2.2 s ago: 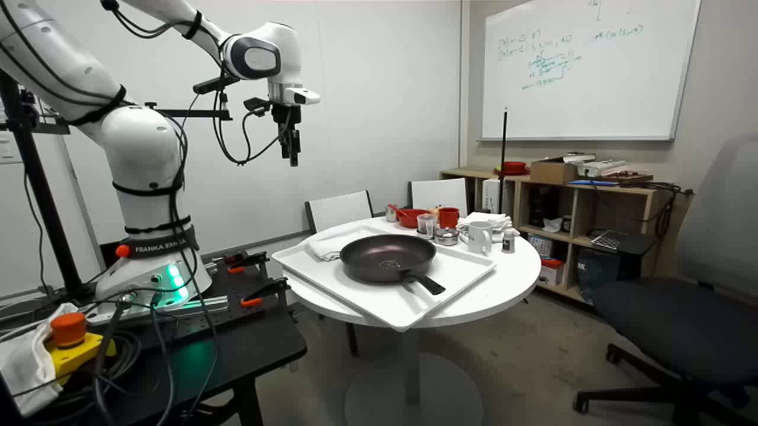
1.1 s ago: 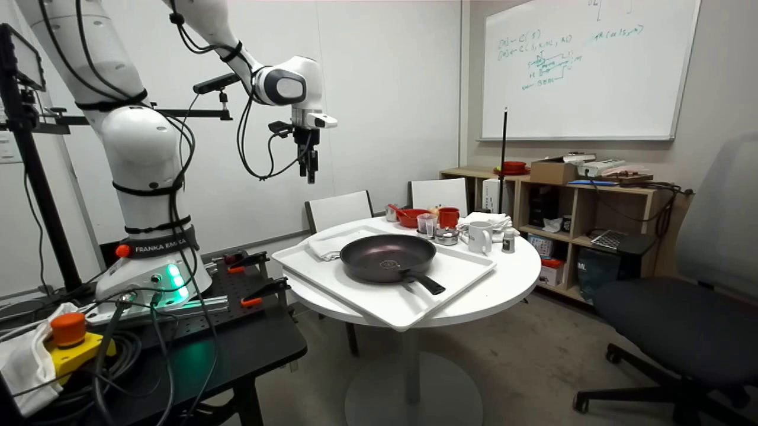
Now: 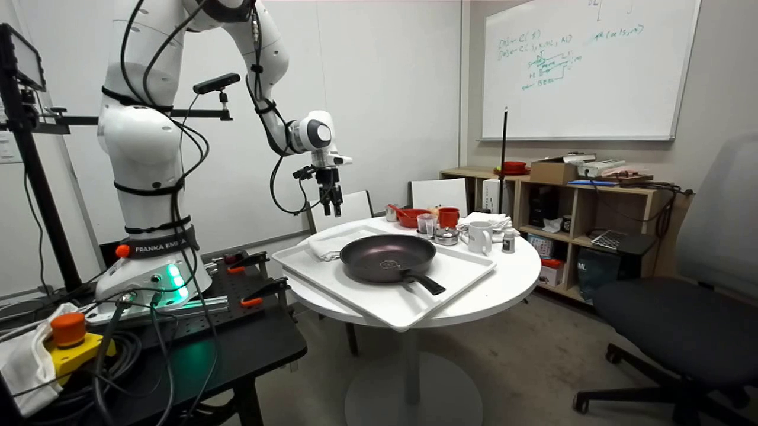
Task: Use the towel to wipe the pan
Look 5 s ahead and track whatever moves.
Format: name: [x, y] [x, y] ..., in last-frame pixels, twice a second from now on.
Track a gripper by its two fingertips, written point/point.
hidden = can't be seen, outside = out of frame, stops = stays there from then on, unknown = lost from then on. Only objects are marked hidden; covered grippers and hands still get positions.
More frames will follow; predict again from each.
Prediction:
gripper: [338, 217]/[329, 216] [338, 222]/[326, 218] [343, 231]/[331, 226] [343, 232]/[331, 228] [345, 241]/[333, 236] [344, 245]/[331, 240] [339, 253]/[327, 248] [337, 252]/[325, 249] [337, 253]/[326, 251] [334, 261]/[325, 259] [329, 258]/[328, 258]

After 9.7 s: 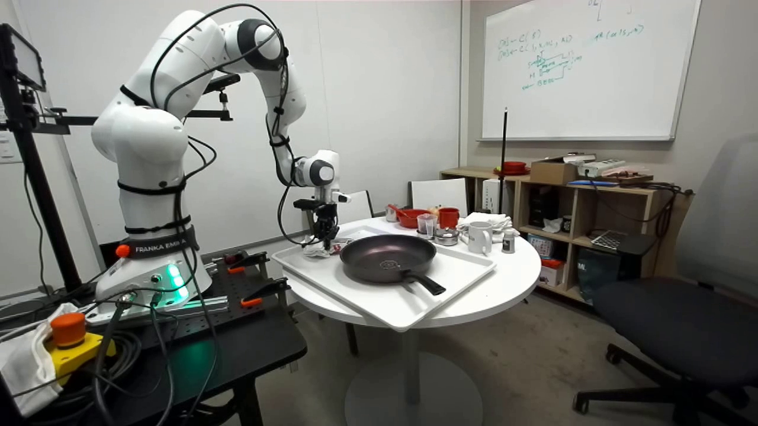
white towel with red stripes: [329, 247] [327, 230] [343, 208] [364, 210] [379, 231] [381, 246] [380, 247] [380, 258] [390, 260] [400, 261] [397, 259]
gripper: [327, 251]/[324, 250] [326, 228]/[323, 228] [339, 207]/[337, 207] [358, 209]/[357, 207] [372, 228]/[371, 226] [376, 247]/[375, 244] [374, 247]/[374, 245] [370, 266]/[370, 264] [378, 268]/[378, 265] [397, 274]/[397, 271] [393, 271]/[393, 268]

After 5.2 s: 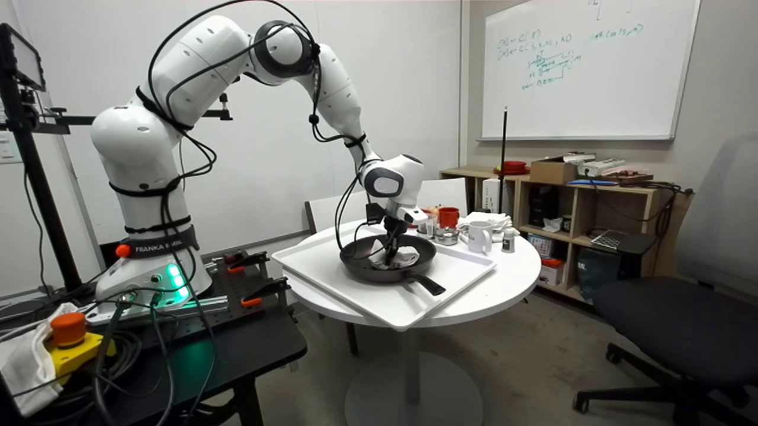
white towel with red stripes: [393, 258] [382, 259] [371, 260] [387, 265] [400, 267] [403, 264] [401, 258] [398, 252] [393, 253] [386, 258] [380, 263]
gripper: [387, 267]/[386, 264] [368, 264]/[367, 262] [362, 269]/[362, 267] [378, 274]/[378, 272] [396, 275]/[396, 273] [404, 274]/[405, 271] [398, 267]/[399, 265] [390, 259]/[390, 257] [386, 259]/[386, 257] [377, 265]/[376, 263] [371, 272]/[371, 270]

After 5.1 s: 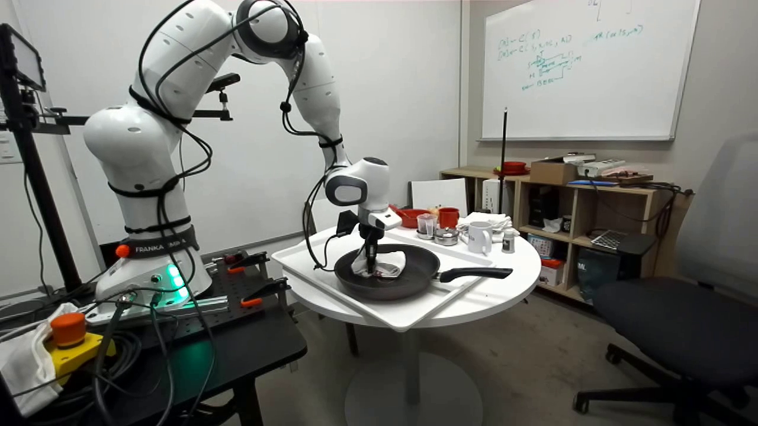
white towel with red stripes: [379, 264] [376, 270] [384, 276] [398, 277] [391, 271] [376, 258] [359, 239] [343, 223] [348, 228] [353, 239] [349, 245]
gripper: [371, 273]/[371, 270] [367, 278]/[367, 276] [374, 286]/[375, 282] [388, 284]/[389, 280] [381, 276]/[381, 273] [369, 262]/[369, 259] [349, 235]/[349, 233] [336, 220]/[334, 218] [342, 225]/[341, 223] [348, 238]/[347, 235] [345, 243]/[344, 241]

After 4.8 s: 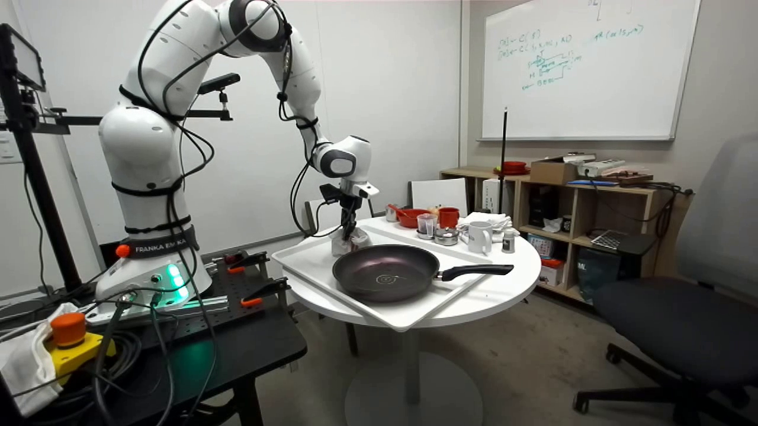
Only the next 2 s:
white towel with red stripes: [352, 243] [346, 249] [341, 253] stops
gripper: [346, 241]/[345, 239] [341, 250]/[340, 249] [338, 258]/[337, 256] [338, 257]/[335, 250] [327, 241]/[324, 234]

